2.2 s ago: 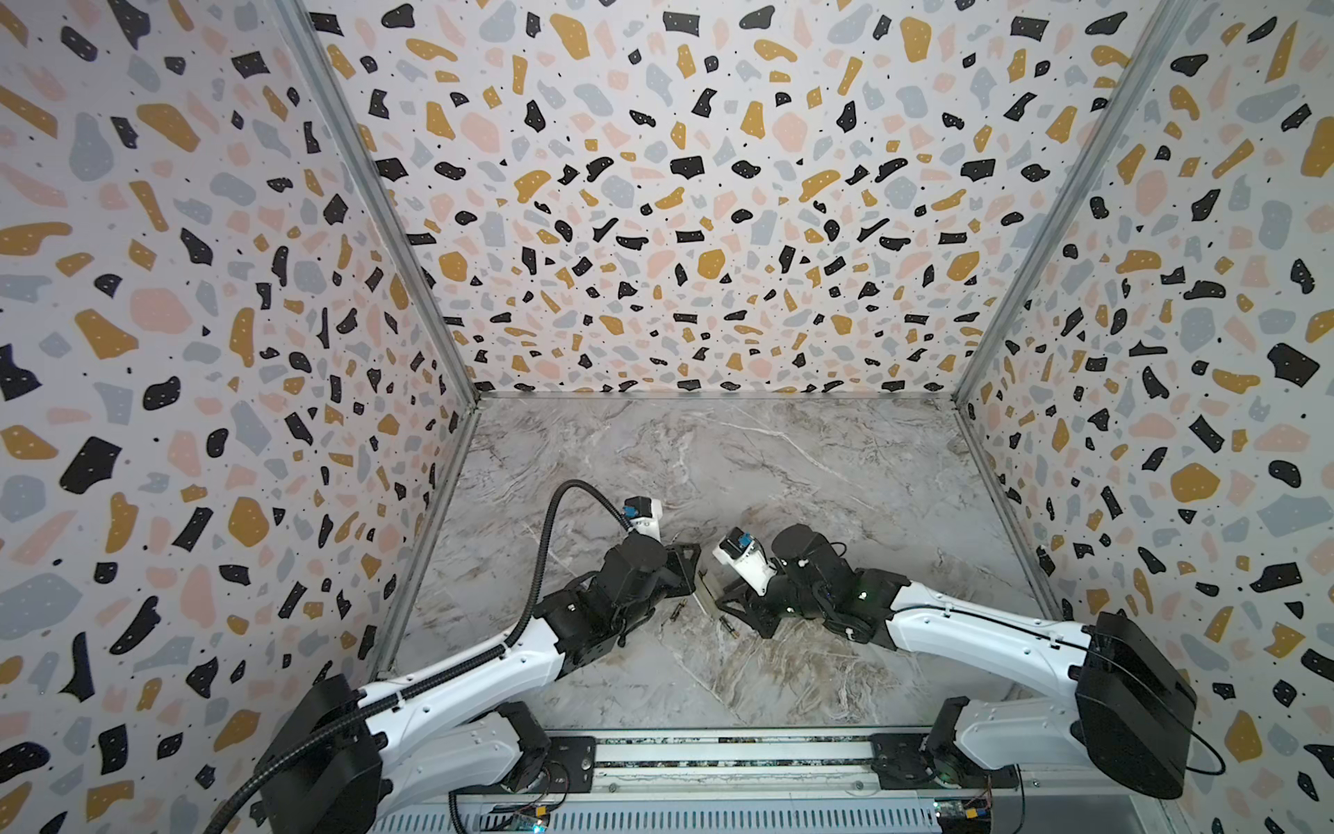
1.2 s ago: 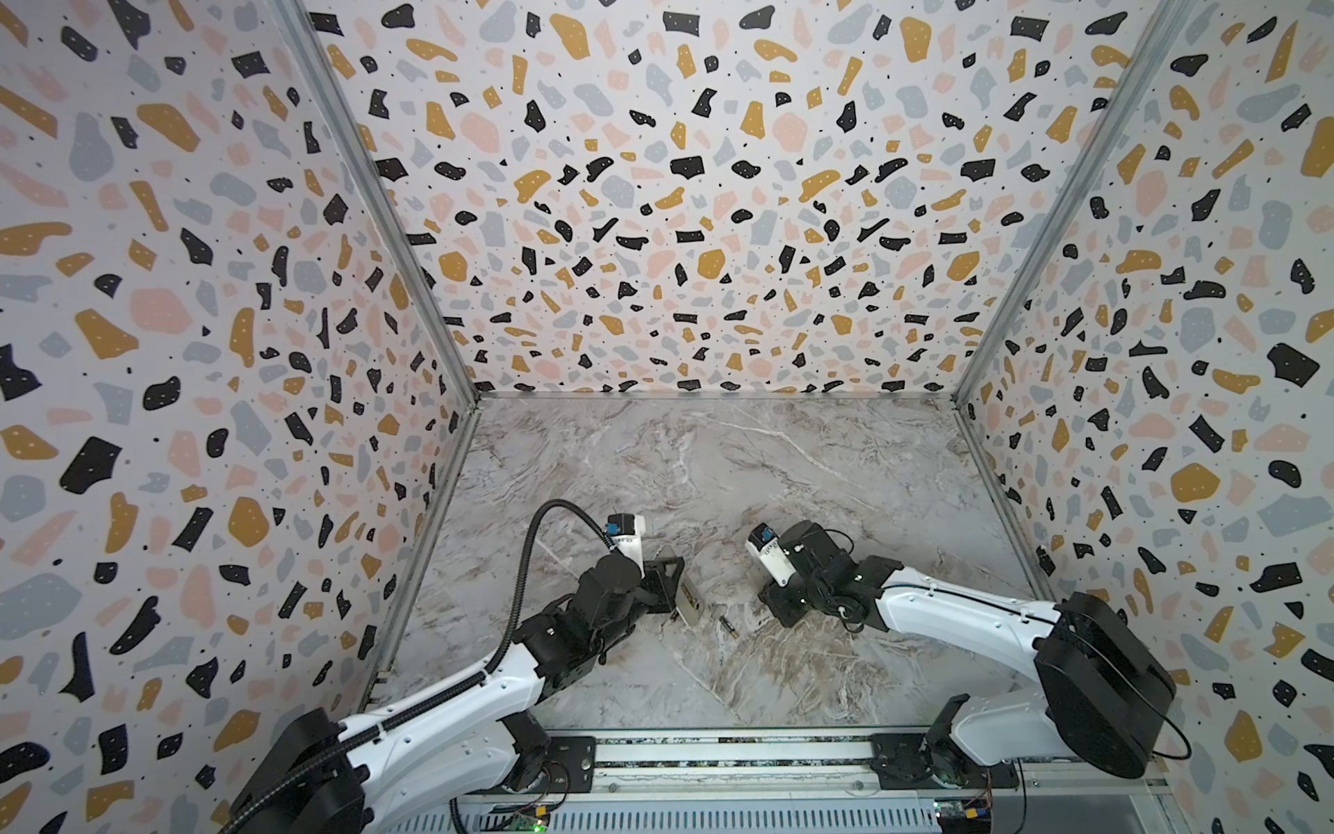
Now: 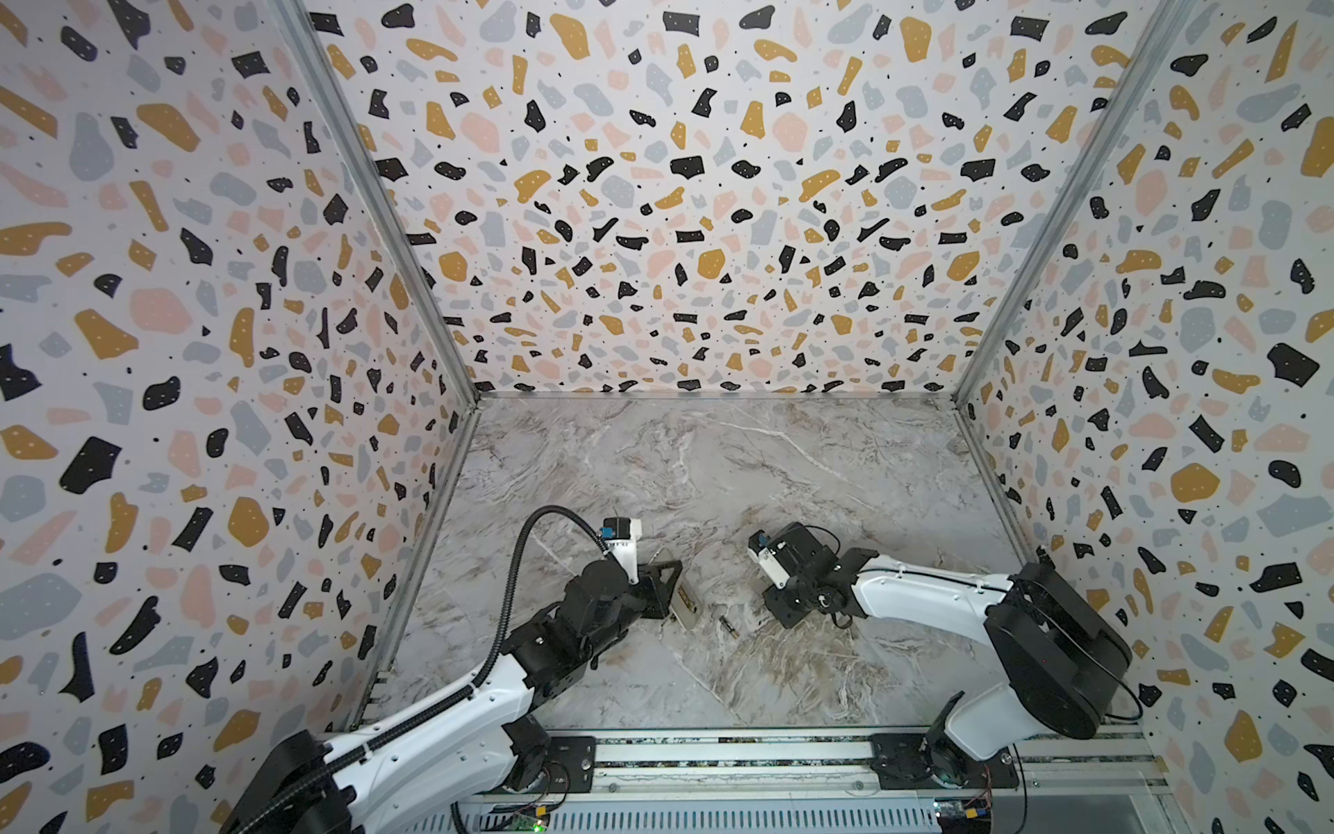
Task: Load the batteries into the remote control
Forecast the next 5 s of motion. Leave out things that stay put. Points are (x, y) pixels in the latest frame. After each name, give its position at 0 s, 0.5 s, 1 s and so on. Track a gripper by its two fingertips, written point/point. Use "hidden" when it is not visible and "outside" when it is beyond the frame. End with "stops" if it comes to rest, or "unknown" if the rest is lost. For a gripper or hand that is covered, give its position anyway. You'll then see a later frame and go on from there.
robot's right gripper: (768, 606)/(785, 592) (760, 595)/(779, 580) (739, 613)/(755, 596) (726, 623)/(741, 606) (722, 630)/(734, 615) (724, 635)/(735, 623) (727, 634)/(735, 625) (731, 634)/(737, 627) (735, 632)/(738, 628) (738, 624)/(742, 620) (732, 609)/(735, 605)

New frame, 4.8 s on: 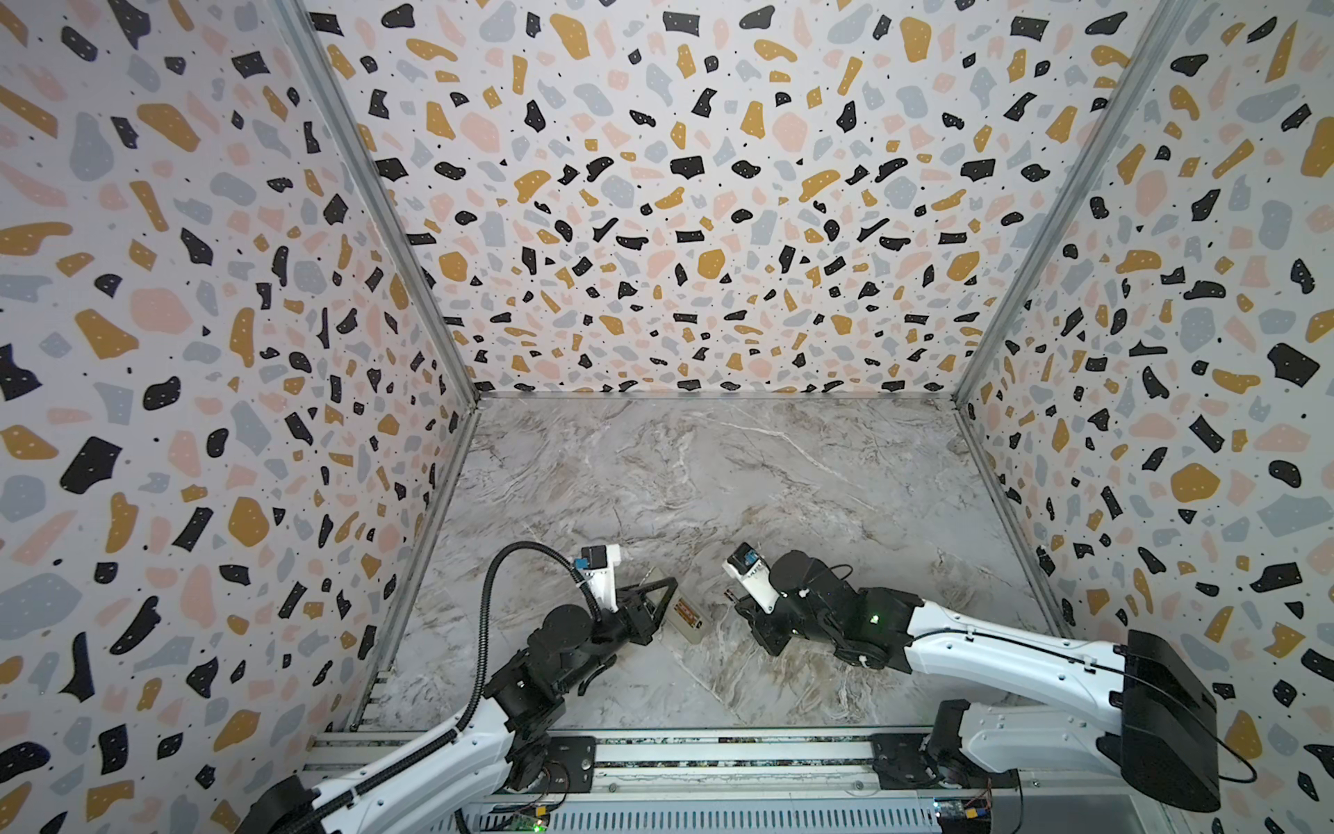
small black battery: (732, 598) (714, 604) (698, 608) hidden hidden hidden hidden (692, 609) (696, 616) (699, 626) (699, 630)
robot's right gripper: (737, 609)/(741, 604) (720, 616)/(723, 611) (708, 621)/(711, 616) (698, 616)/(700, 611) (694, 613)/(697, 607) (693, 614)/(698, 605) (692, 618)/(697, 605) (691, 616)/(698, 600) (706, 619)/(711, 602) (721, 654)/(724, 626) (723, 658)/(723, 629)

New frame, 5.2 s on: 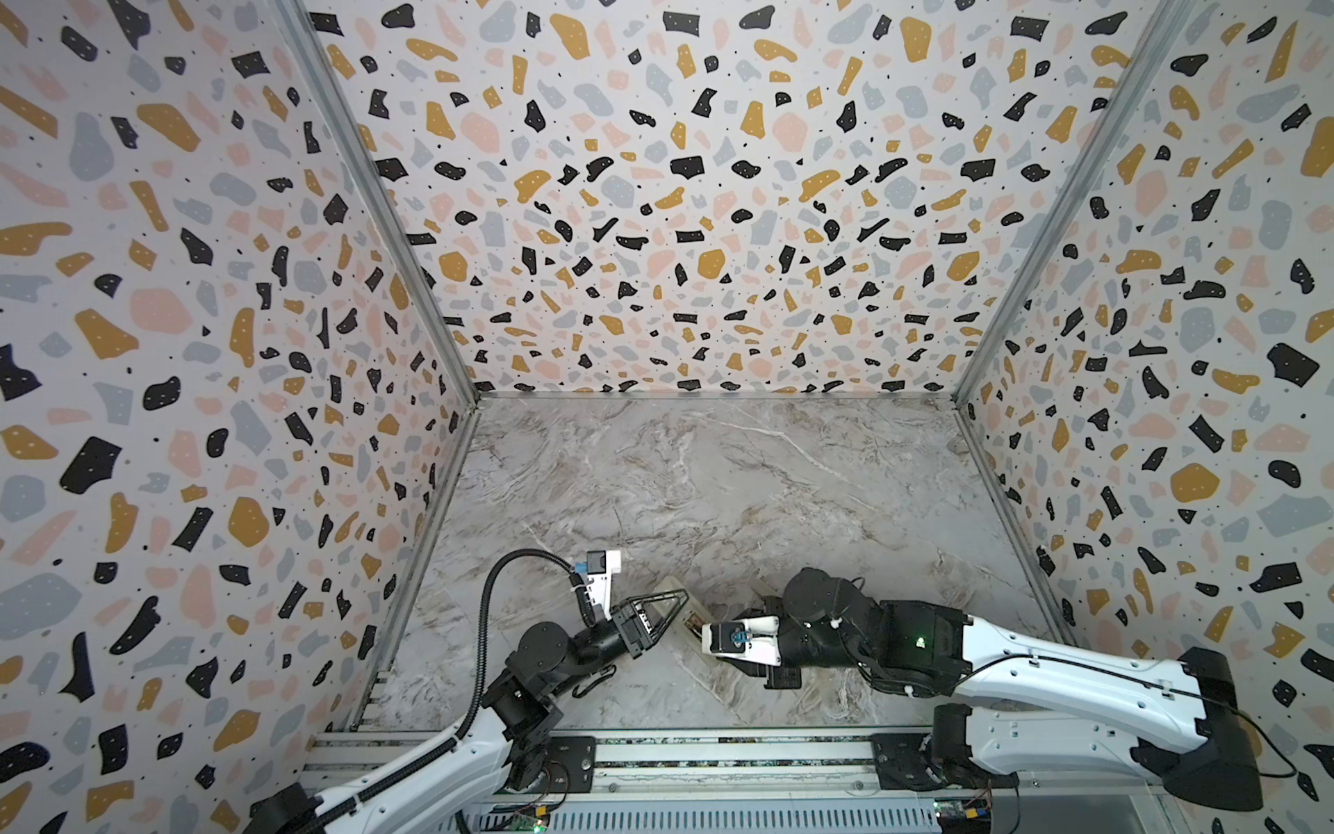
beige remote control: (688, 619) (688, 619) (688, 619) (688, 619) (688, 621) (690, 627) (692, 637) stops
robot's left gripper: (683, 594)/(685, 595) (684, 595)/(686, 595) (684, 596)/(687, 597) (685, 597)/(687, 598) (685, 599)/(688, 599) (687, 604)/(690, 605) (691, 616)/(695, 617) stops
robot's right gripper: (719, 660)/(718, 634) (715, 661)/(715, 641) (714, 656)/(714, 646) (713, 655)/(713, 648) (709, 654)/(708, 648) (708, 659)/(708, 651) (709, 671)/(708, 663) (707, 673)/(706, 663) (701, 664)/(700, 653) (700, 661)/(699, 652) (699, 652)/(699, 637)

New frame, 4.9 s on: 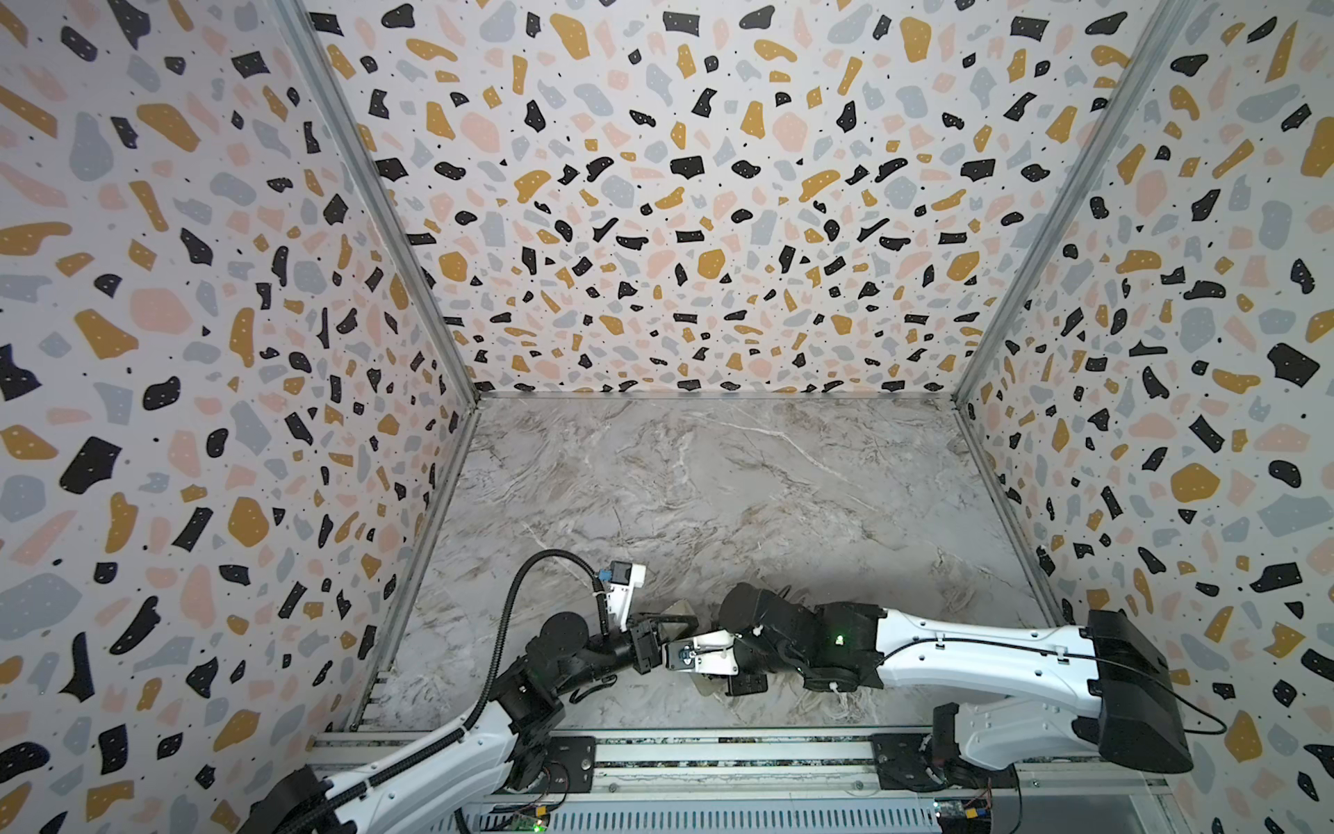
beige remote control: (692, 646) (694, 642) (659, 604) (633, 592) (619, 593) (615, 593) (613, 593) (613, 594) (618, 598) (632, 607) (644, 612)
small black battery: hidden (702, 653) (669, 609) (645, 596) (631, 597) (625, 596) (623, 595) (623, 596) (628, 601) (643, 613) (653, 618)
robot's left gripper: (692, 622)/(696, 623) (688, 612)/(693, 613) (651, 577)/(657, 575) (620, 568)/(627, 565) (600, 570)/(608, 566) (595, 570)/(603, 566) (592, 572)/(599, 568) (593, 574)/(600, 570) (596, 578)/(604, 574) (622, 585)/(629, 582) (636, 586)/(643, 586)
robot's right gripper: (698, 659)/(698, 647) (711, 636)/(717, 604) (724, 606)/(747, 563) (703, 609)/(737, 574) (680, 597)/(716, 566) (671, 598)/(707, 569) (670, 607)/(703, 580) (677, 608)/(699, 589) (690, 601)/(694, 597) (704, 611)/(707, 607) (725, 639)/(728, 635)

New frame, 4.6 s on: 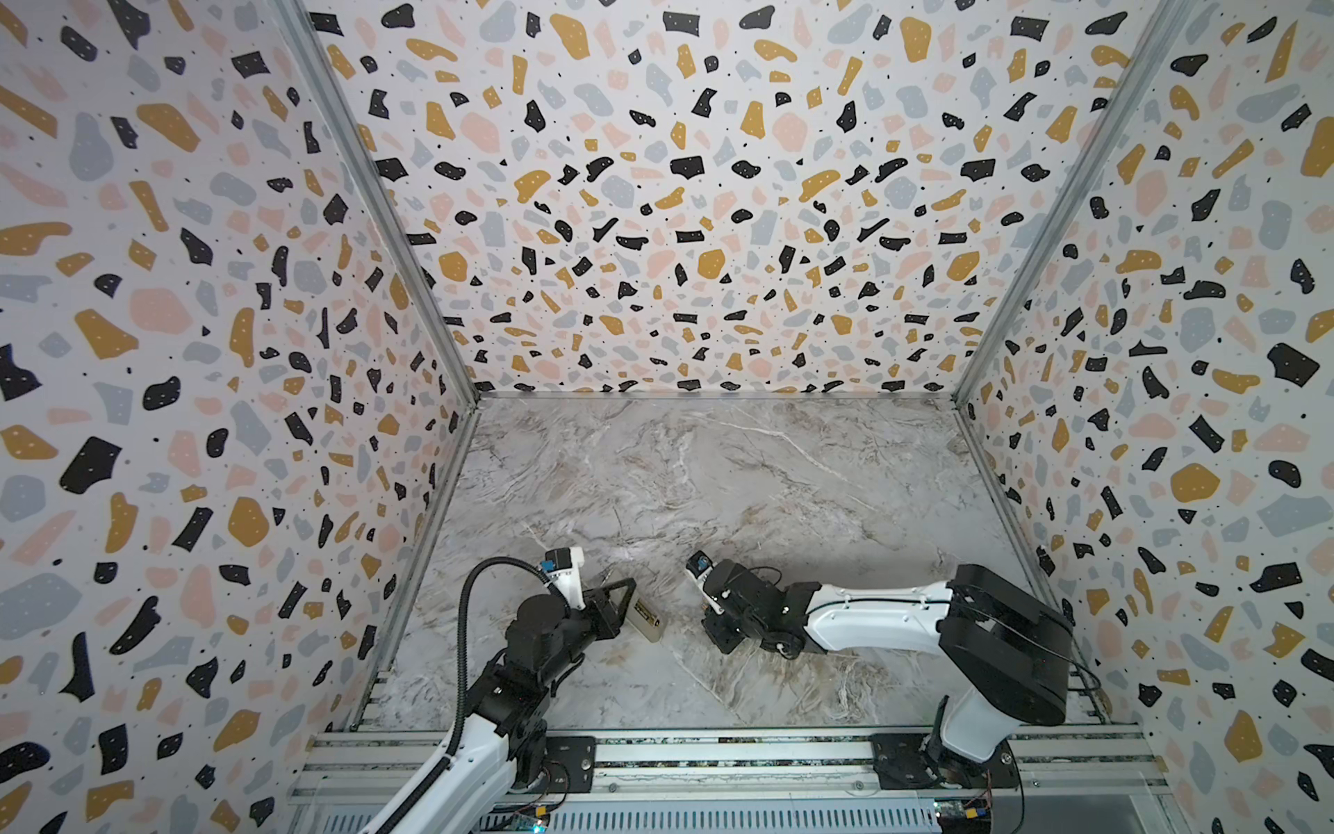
beige remote control: (636, 609) (646, 612) (648, 613) (648, 614) (649, 616) (654, 622) (662, 633) (664, 637) stops
small black battery: (646, 615) (655, 619) (657, 619) (657, 620) (657, 622) (662, 630) (670, 643) stops
robot's left gripper: (625, 584)/(632, 583) (637, 586)/(644, 586) (639, 587)/(646, 587) (640, 588)/(647, 588) (640, 589)/(647, 589) (644, 593)/(651, 594) (660, 608)/(667, 609) stops
robot's right gripper: (707, 615)/(711, 612) (725, 640)/(729, 636) (726, 643)/(732, 636) (720, 638)/(728, 630) (720, 634)/(724, 629) (721, 634)/(724, 630) (729, 637)/(732, 633) (733, 642)/(739, 634) (732, 640)/(735, 636) (734, 638)/(737, 633) (704, 632)/(707, 627)

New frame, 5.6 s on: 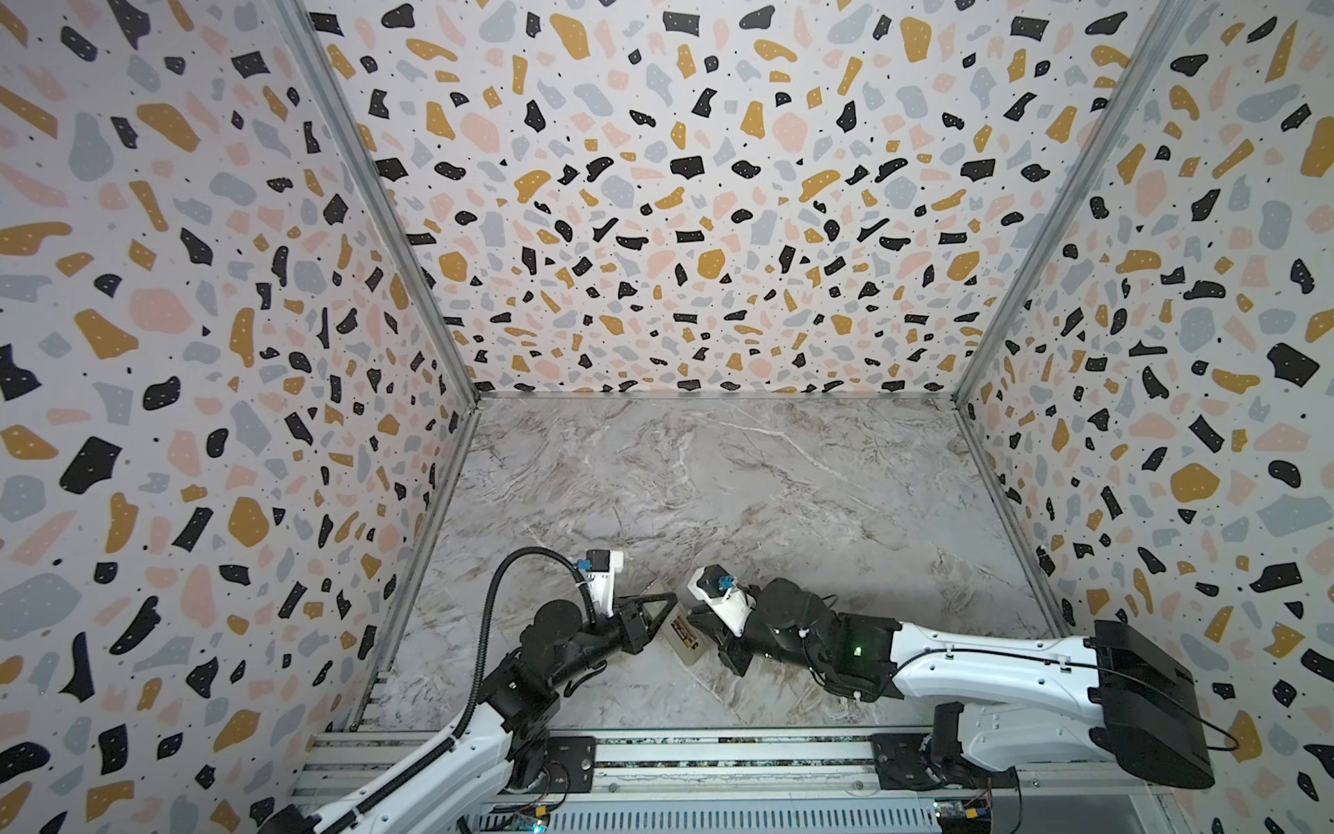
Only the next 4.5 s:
robot's left gripper: (669, 598)/(675, 599) (671, 596)/(677, 596) (672, 595)/(677, 595) (672, 595)/(677, 595) (672, 595)/(677, 595) (672, 595)/(677, 595) (674, 595)/(679, 595) (675, 603)/(680, 604) (679, 621)/(684, 623) (681, 625)/(686, 627)
robot's right gripper: (689, 618)/(692, 613) (684, 614)/(687, 609) (681, 617)/(684, 612) (679, 618)/(682, 612) (680, 617)/(683, 612) (679, 624)/(686, 612) (679, 626)/(695, 595) (685, 648)/(698, 602) (697, 668)/(697, 629) (695, 665)/(692, 641)

